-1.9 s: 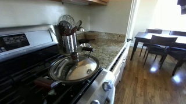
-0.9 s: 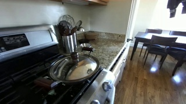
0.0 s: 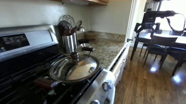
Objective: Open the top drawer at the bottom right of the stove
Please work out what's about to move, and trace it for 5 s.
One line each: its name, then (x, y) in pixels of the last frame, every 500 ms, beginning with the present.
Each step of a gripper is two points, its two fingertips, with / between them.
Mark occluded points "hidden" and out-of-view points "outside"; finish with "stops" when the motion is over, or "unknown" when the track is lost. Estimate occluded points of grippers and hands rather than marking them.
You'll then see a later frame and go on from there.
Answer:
gripper: (150, 37)/(138, 37) (149, 37)/(137, 37) (142, 44)/(131, 42) (138, 50)/(128, 48) (138, 51)/(128, 49) (138, 57)/(129, 55) (136, 62)/(127, 60) (134, 62)/(125, 59) (133, 63)/(125, 60) (133, 61)/(126, 57) (135, 61)/(127, 57)

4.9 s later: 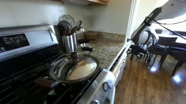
wooden spice drawer: (108, 59) (108, 59) (107, 59) (107, 59) (107, 59) (107, 59) (108, 59) (110, 60) (115, 62) (120, 64) (121, 64)
gripper: (135, 61)/(127, 57) (135, 62)/(127, 58) (135, 64)/(127, 60) (132, 64)/(125, 60) (132, 65)/(124, 61) (131, 65)/(124, 61) (132, 64)/(124, 61) (135, 65)/(127, 61) (142, 66)/(133, 62) (150, 68)/(141, 64) (153, 63)/(144, 59)

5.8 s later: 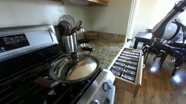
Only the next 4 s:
wooden spice drawer: (122, 64) (122, 64) (122, 64) (122, 65) (124, 65) (129, 67) (135, 69) (137, 70) (137, 70)
gripper: (153, 60)/(143, 56) (146, 60)/(136, 58) (145, 63)/(135, 61) (147, 65)/(137, 63) (149, 65)/(139, 64) (157, 66)/(146, 66) (166, 68)/(154, 68) (163, 65)/(151, 65) (159, 56)/(147, 54)

